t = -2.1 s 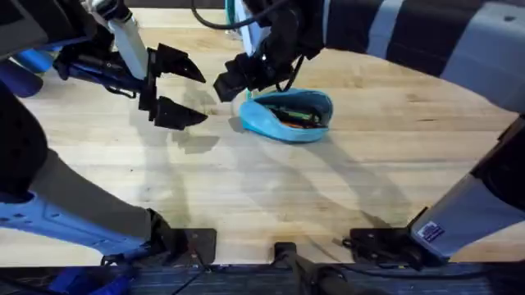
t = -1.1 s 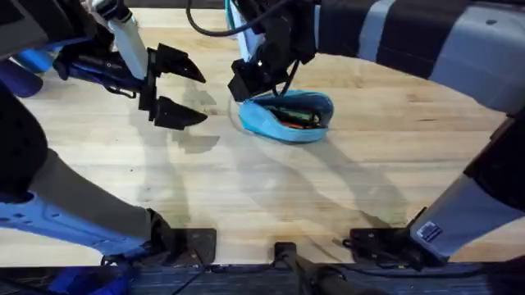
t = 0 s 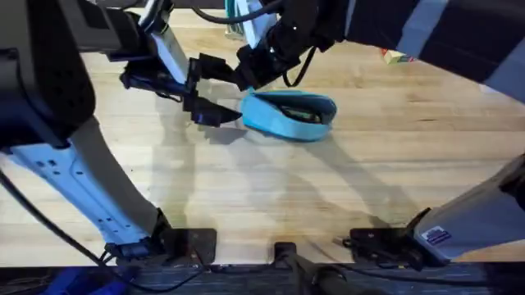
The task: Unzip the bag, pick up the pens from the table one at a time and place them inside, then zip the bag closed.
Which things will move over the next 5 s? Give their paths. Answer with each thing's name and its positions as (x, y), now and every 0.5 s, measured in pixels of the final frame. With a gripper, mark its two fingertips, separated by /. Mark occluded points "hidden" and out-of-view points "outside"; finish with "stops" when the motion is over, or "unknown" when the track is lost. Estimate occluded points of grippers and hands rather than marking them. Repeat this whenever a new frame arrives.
robot's left gripper: (242, 83)/(242, 111) (255, 86)/(254, 106) (257, 95)/(257, 96) (256, 98)/(255, 98) (255, 98)/(255, 98) (256, 82)/(254, 112) (249, 88)/(247, 117) (232, 79)/(232, 107) stops
robot's right gripper: (244, 83)/(244, 83) (245, 81)/(245, 81) (264, 84)/(264, 84) (298, 83)/(298, 83) (309, 69)/(309, 68) (284, 68)/(323, 54) (261, 77)/(300, 72) (237, 99)/(285, 92) (237, 93)/(288, 90) (235, 90)/(287, 94) (228, 99)/(277, 105)

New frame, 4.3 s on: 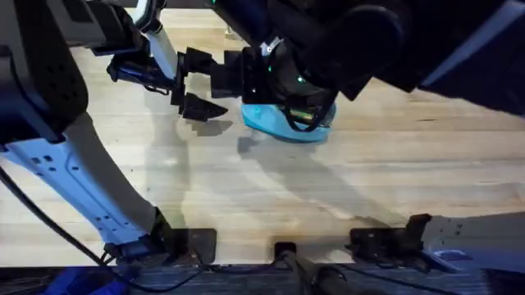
robot's left gripper: (227, 78)/(228, 106) (227, 79)/(228, 107) (227, 79)/(228, 107) (225, 78)/(226, 106) (224, 78)/(225, 106) (224, 78)/(225, 106) (224, 78)/(225, 106) (252, 80)/(249, 111) (263, 89)/(261, 105) (263, 95)/(263, 95) (264, 94)/(264, 94)
robot's right gripper: (237, 89)/(288, 92) (230, 97)/(279, 101) (224, 104)/(270, 111) (234, 103)/(272, 112) (244, 99)/(262, 104) (254, 100)/(256, 101) (252, 98)/(252, 98) (251, 88)/(251, 88) (254, 85)/(254, 85) (282, 88)/(282, 88) (311, 88)/(312, 88)

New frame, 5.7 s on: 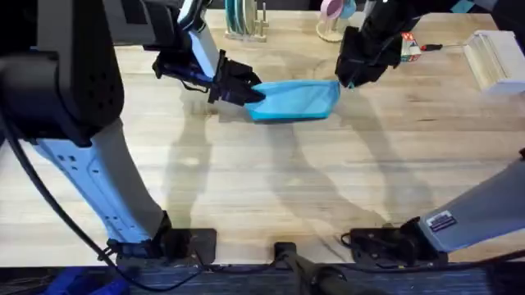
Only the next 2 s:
robot's left gripper: (265, 93)/(265, 93) (266, 93)/(266, 93) (264, 93)/(264, 93) (265, 77)/(262, 105) (263, 81)/(260, 111)
robot's right gripper: (350, 81)/(350, 81) (349, 109)/(349, 109) (340, 88)/(363, 92) (335, 59)/(376, 59) (335, 59)/(376, 59)

